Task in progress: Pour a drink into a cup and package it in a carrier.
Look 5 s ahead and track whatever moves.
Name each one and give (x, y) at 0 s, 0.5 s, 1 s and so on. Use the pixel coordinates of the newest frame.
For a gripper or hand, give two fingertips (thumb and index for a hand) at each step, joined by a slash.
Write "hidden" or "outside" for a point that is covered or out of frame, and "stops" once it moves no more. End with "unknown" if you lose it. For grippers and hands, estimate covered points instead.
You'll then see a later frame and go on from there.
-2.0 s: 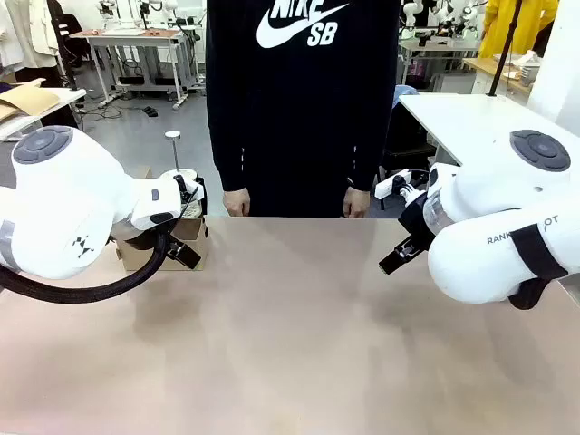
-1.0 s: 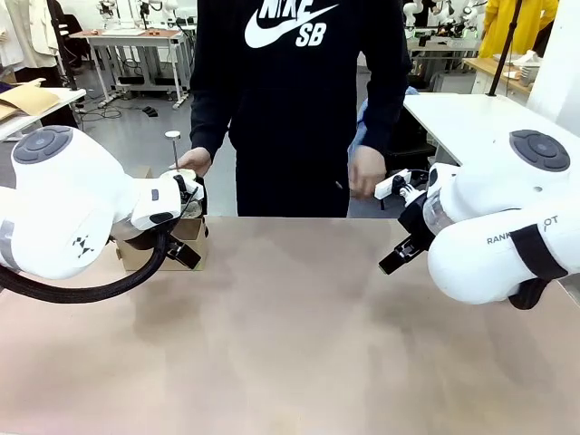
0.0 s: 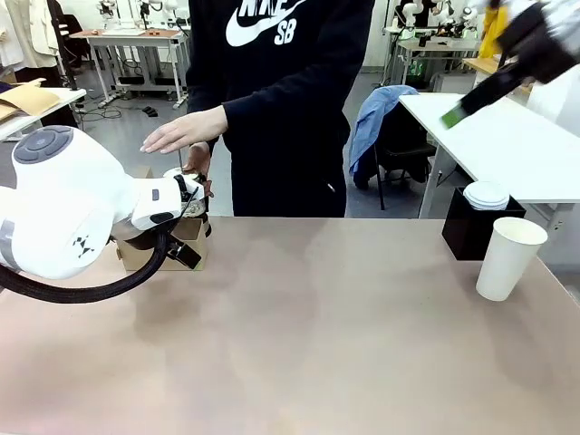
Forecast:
glass French press: (188, 200) (188, 202) (188, 203) (188, 204) (190, 200) (191, 150) (175, 101) (177, 107) (181, 112) (227, 107) (250, 109)
hand on the left: (185, 169)/(197, 180) (185, 169)/(197, 180) (186, 170)/(198, 182) (187, 170)/(199, 183) (189, 168)/(201, 180) (188, 119)/(186, 132) (175, 71)/(173, 84) (177, 76)/(175, 89) (181, 80)/(179, 93) (224, 74)/(219, 89) (242, 75)/(236, 90)
hand on the right: (167, 142)/(141, 150) (169, 156)/(146, 163) (170, 151)/(152, 172) (169, 153)/(154, 175) (185, 145)/(169, 168) (188, 102)/(170, 111) (177, 51)/(153, 49) (178, 57)/(154, 55) (183, 62)/(159, 60) (235, 57)/(212, 53) (261, 60)/(238, 56)
robot's right gripper: (476, 106)/(454, 118) outside outside outside outside (557, 233)/(564, 262) (548, 236)/(551, 261) (534, 247)/(536, 270) (526, 253)/(529, 276) (518, 251)/(520, 273) (503, 252)/(507, 273)

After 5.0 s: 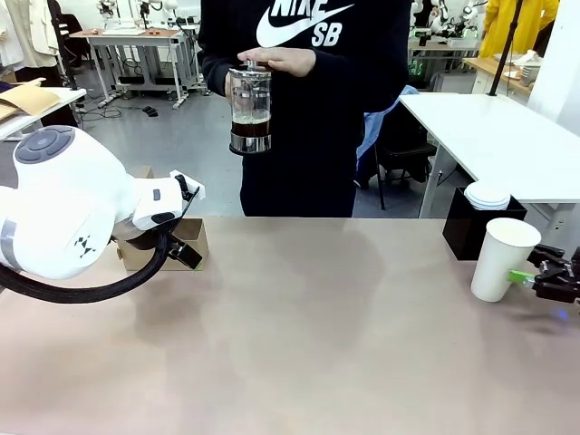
glass French press: (250, 109) (252, 111) (252, 111) (248, 112) (243, 116) (246, 117) (262, 119) (279, 120) (302, 126) (317, 131) (318, 132)
white paper cup: (503, 259) (497, 261) (494, 258) (493, 255) (480, 231) (445, 198) (403, 194) (362, 191) (353, 191) stops
hand on the left: (242, 75)/(236, 90) (243, 76)/(236, 91) (242, 77)/(236, 91) (239, 77)/(233, 92) (234, 79)/(228, 95) (237, 80)/(232, 96) (252, 82)/(247, 99) (267, 83)/(262, 101) (295, 89)/(291, 106) (323, 94)/(318, 110) (329, 96)/(324, 110)
hand on the right: (261, 60)/(238, 56) (263, 62)/(241, 58) (263, 62)/(240, 59) (261, 62)/(238, 60) (260, 62)/(237, 65) (266, 65)/(245, 68) (283, 68)/(264, 70) (299, 72)/(283, 73) (317, 83)/(318, 87) (331, 98)/(350, 106) (337, 102)/(356, 113)
robot's right gripper: (503, 252)/(507, 273) (484, 248)/(489, 268) (476, 247)/(481, 264) (475, 248)/(480, 263) (473, 220)/(473, 237) (407, 166)/(395, 181) (359, 166)/(346, 173) (349, 183)/(336, 190) stops

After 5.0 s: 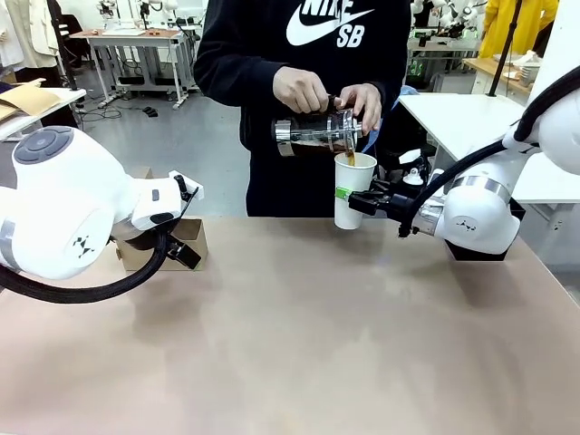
glass French press: (318, 132) (319, 130) (325, 130) (321, 137) (314, 146) (238, 169) (181, 194) (172, 198) stops
hand on the left: (329, 96)/(324, 110) (334, 96)/(330, 109) (345, 95)/(340, 109) (333, 95)/(324, 114) (301, 108)/(295, 128) (231, 133)/(226, 152) (187, 161)/(185, 176) (191, 178)/(189, 190) (219, 212)/(214, 219) (243, 212)/(238, 220) (282, 211)/(276, 219)
hand on the right: (337, 102)/(356, 113) (340, 106)/(360, 115) (345, 101)/(366, 120) (333, 100)/(356, 114) (304, 101)/(314, 104) (242, 124)/(228, 127) (188, 151)/(173, 158) (221, 157)/(212, 166) (353, 167)/(362, 178) (409, 179)/(420, 188) (486, 188)/(493, 200)

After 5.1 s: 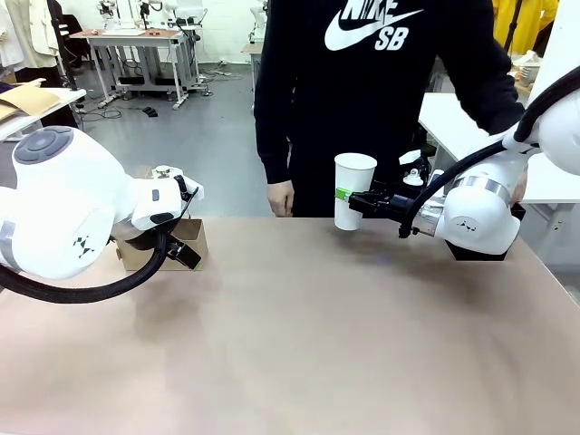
glass French press: (172, 198) (172, 198) (172, 198) (172, 198) (172, 198) (172, 198) (172, 198) (172, 198) (183, 197) (246, 182) (342, 164)
white paper cup: (353, 191) (353, 191) (353, 191) (353, 192) (353, 193) (353, 193) (353, 193) (353, 193) (353, 193) (361, 138) (357, 67)
white plastic lid: hidden (395, 112) (358, 156) (356, 162) (356, 163) (356, 163) (356, 163) (356, 163) (356, 163) (365, 100) (363, 9)
hand on the left: (290, 210)/(284, 218) (324, 188)/(324, 216) (335, 178)/(339, 213) (336, 178)/(339, 212) (337, 178)/(340, 212) (291, 199)/(287, 217) (227, 196)/(226, 206) (171, 169)/(182, 183) (188, 166)/(197, 179) (248, 144)/(238, 154) (323, 134)/(324, 156)
hand on the right: (501, 189)/(507, 202) (410, 113)/(412, 125) (342, 141)/(343, 158) (331, 152)/(335, 168) (332, 152)/(335, 168) (360, 171)/(365, 186) (374, 190)/(380, 203) (367, 196)/(372, 208) (377, 208)/(381, 218) (384, 204)/(377, 213) (374, 184)/(370, 195)
robot's right gripper: (349, 184)/(336, 192) (349, 184)/(336, 192) (349, 184)/(336, 192) (349, 186)/(336, 193) (350, 186)/(337, 193) (350, 186)/(337, 193) (350, 186)/(337, 193) (350, 186)/(337, 193) (350, 185)/(337, 192) (355, 131)/(342, 136) (347, 61)/(333, 63)

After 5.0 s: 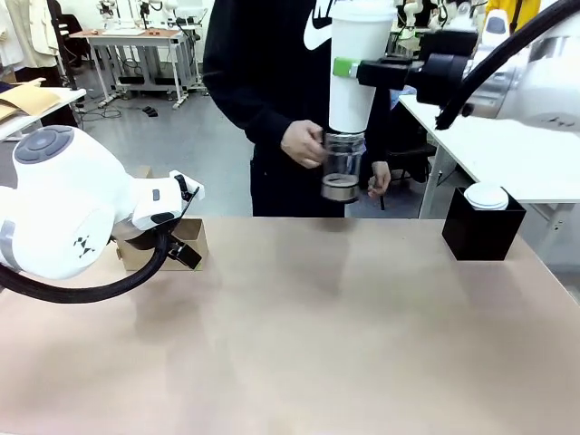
glass French press: (342, 164) (399, 136) (414, 108) (412, 86) (439, 89) (465, 92) (488, 97) (500, 109) stops
hand on the left: (323, 134)/(324, 156) (379, 114)/(385, 131) (396, 93)/(402, 107) (397, 80)/(402, 92) outside outside outside outside outside (382, 158)/(390, 163) (389, 158)/(397, 163)
robot's left gripper: (200, 269)/(171, 249) (200, 269)/(171, 249) (200, 269)/(171, 249) (200, 268)/(170, 248) (191, 226)/(156, 209) (182, 166)/(139, 155) (166, 158)/(123, 153) (170, 179)/(127, 177) (171, 181)/(129, 179) (167, 185)/(138, 184) (161, 188)/(153, 188)

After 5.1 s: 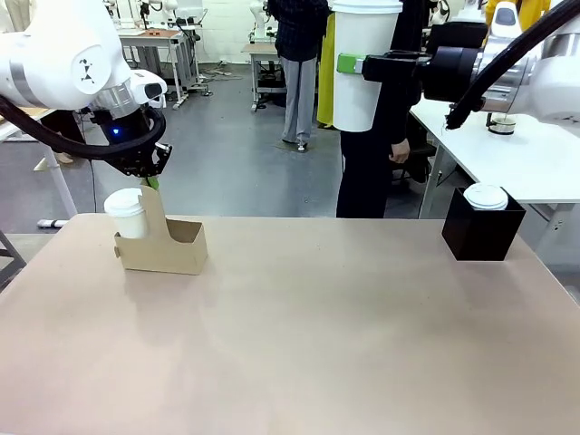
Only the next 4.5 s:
white paper cup: (363, 63) (363, 63) (363, 63) (363, 63) (363, 63) (363, 63) (363, 63) (363, 63) (364, 84) (357, 148)
white plastic lid: (368, 3) (368, 3) (368, 3) (368, 3) (368, 3) (368, 3) (368, 3) (368, 3) (370, 25) (363, 94)
brown cardboard cup carrier: (160, 234) (164, 232) (173, 229) (206, 242) (240, 277) (251, 291) (261, 306) stops
white lidded paper cup: (134, 224) (138, 222) (145, 221) (175, 231) (211, 262) (222, 277) (233, 292) stops
robot's left gripper: (159, 189)/(156, 189) (159, 189)/(158, 189) (163, 181)/(162, 181) (203, 186)/(202, 186) (247, 226)/(246, 226) (267, 253)/(266, 253) (270, 258)/(269, 258) (284, 256)/(255, 255) (283, 226)/(248, 226) (222, 198)/(177, 194)
robot's right gripper: (350, 59)/(337, 60) (350, 59)/(337, 60) (350, 59)/(337, 60) (350, 59)/(337, 60) (350, 59)/(337, 60) (350, 59)/(337, 60) (350, 59)/(337, 60) (350, 59)/(337, 60) (351, 70)/(342, 70) (338, 143)/(340, 146)

